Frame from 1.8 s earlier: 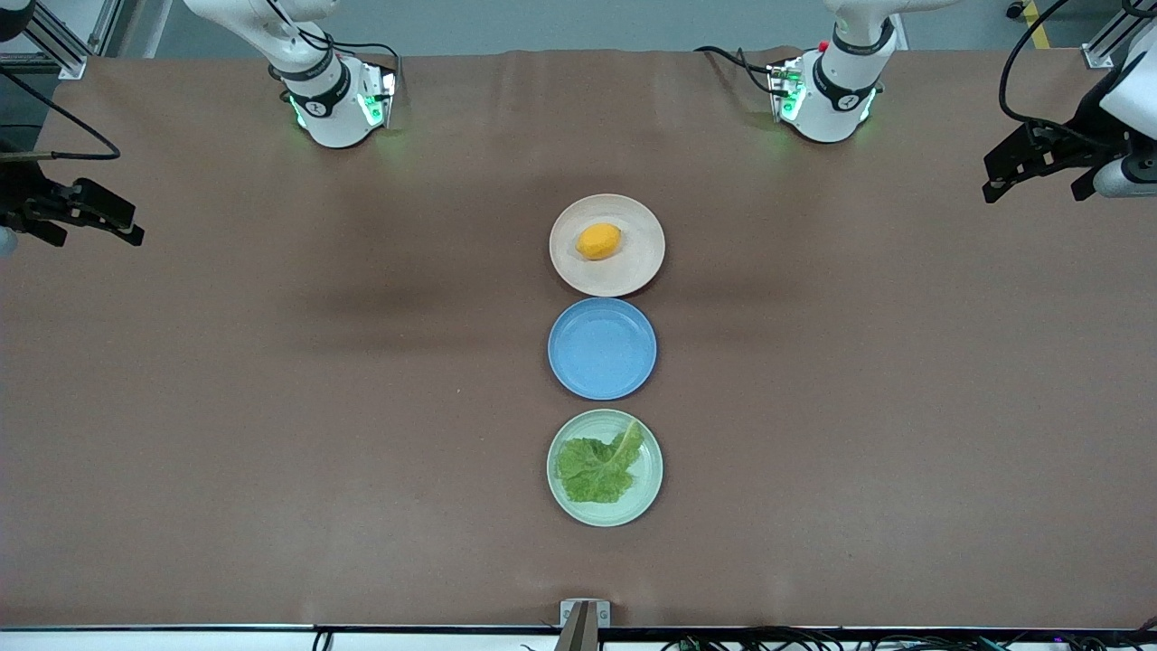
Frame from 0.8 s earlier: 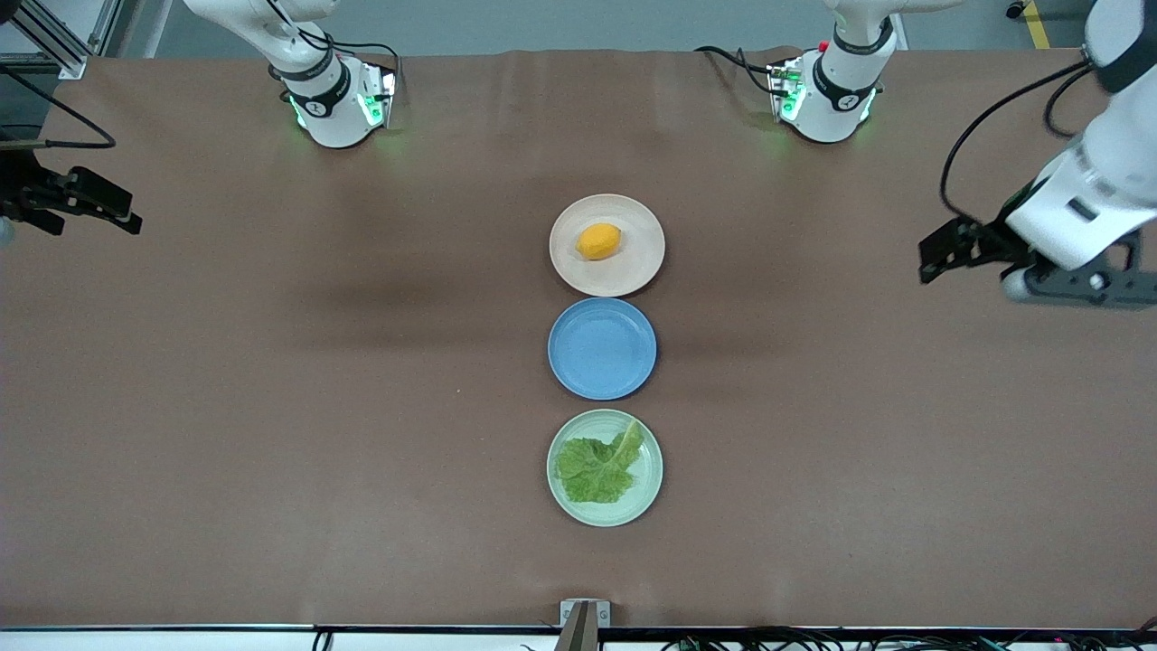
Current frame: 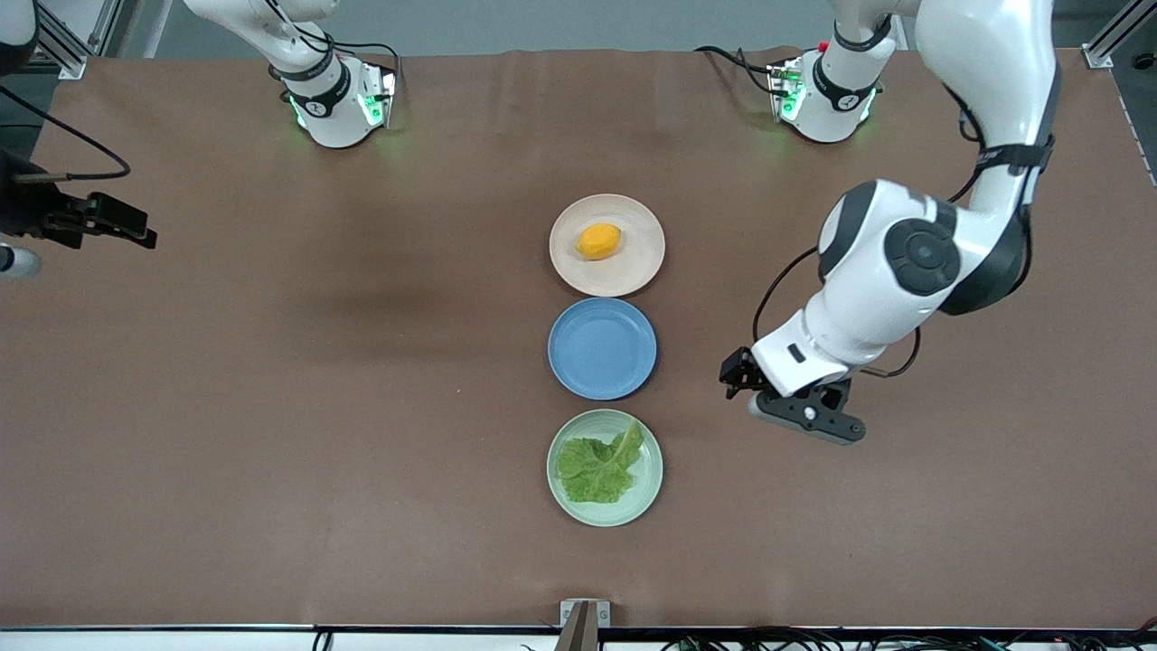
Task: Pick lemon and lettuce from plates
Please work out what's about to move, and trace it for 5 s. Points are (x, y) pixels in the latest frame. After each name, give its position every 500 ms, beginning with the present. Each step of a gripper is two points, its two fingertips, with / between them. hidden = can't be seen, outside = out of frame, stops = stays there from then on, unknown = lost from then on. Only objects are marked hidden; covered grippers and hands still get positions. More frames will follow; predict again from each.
yellow lemon: (598, 240) (598, 240) (598, 240) (598, 240) (598, 241) (598, 241) (597, 242) (581, 259) (492, 302) (382, 342) (327, 360)
green lettuce leaf: (598, 465) (598, 465) (598, 465) (598, 465) (600, 466) (616, 478) (633, 490) (708, 476) (797, 420) (831, 381) (836, 371)
robot's left gripper: (732, 393)/(792, 413) (672, 409)/(723, 434) (608, 425)/(647, 445) (610, 442)/(639, 458) (609, 441)/(633, 454) (615, 445)/(623, 451) (635, 469)/(637, 470) (729, 458)/(732, 459) (827, 382)/(830, 383) (855, 348)/(858, 349) (844, 347)/(868, 351)
robot's right gripper: (82, 241)/(151, 241) (209, 220)/(265, 246) (433, 213)/(471, 255) (544, 227)/(569, 268) (575, 229)/(595, 267) (585, 220)/(605, 258) (586, 229)/(602, 260) (578, 242)/(594, 265) (485, 297)/(513, 314) (360, 351)/(389, 358) (295, 367)/(326, 366)

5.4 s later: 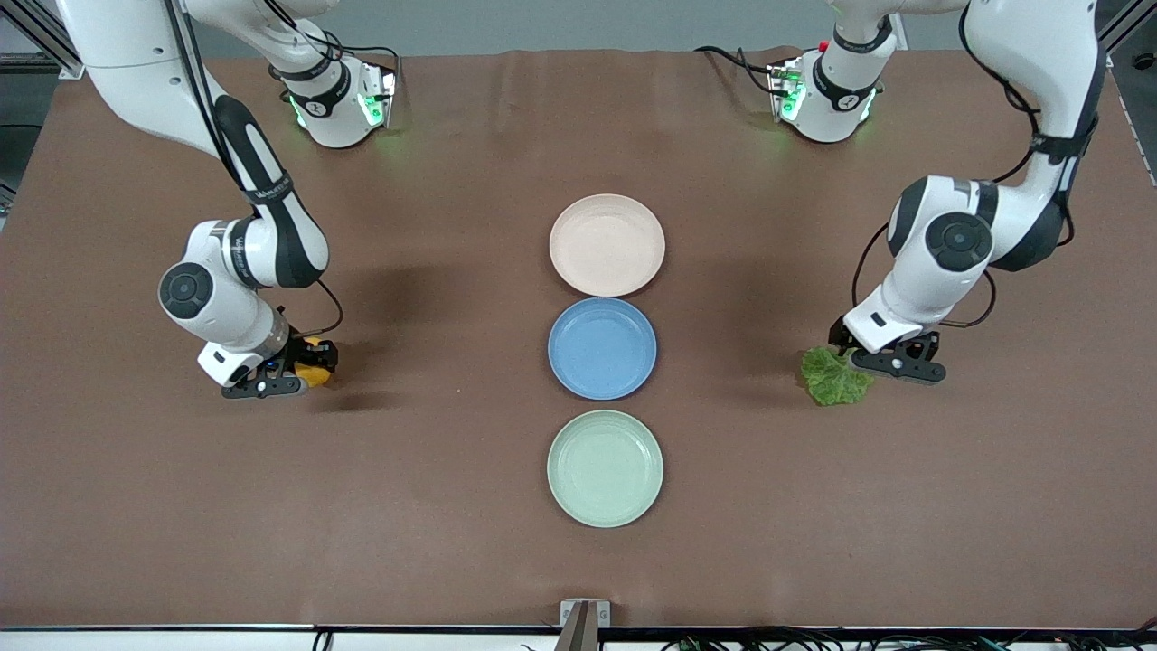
robot's left gripper: (844, 353)/(897, 363) (888, 346)/(953, 354) (943, 329)/(1020, 332) (998, 289)/(1084, 288) (1007, 209)/(1093, 208) (995, 182)/(1076, 181) (988, 187)/(1069, 186) (985, 195)/(1065, 193) (982, 207)/(1061, 206) (984, 207)/(1063, 205) (989, 201)/(1069, 199)
robot's right gripper: (299, 371)/(329, 368) (307, 368)/(336, 365) (298, 370)/(340, 366) (234, 370)/(288, 365) (146, 340)/(206, 337) (112, 339)/(174, 339) (100, 320)/(165, 319) (87, 283)/(152, 283) (67, 251)/(135, 252) (48, 224)/(118, 225) (52, 214)/(127, 213)

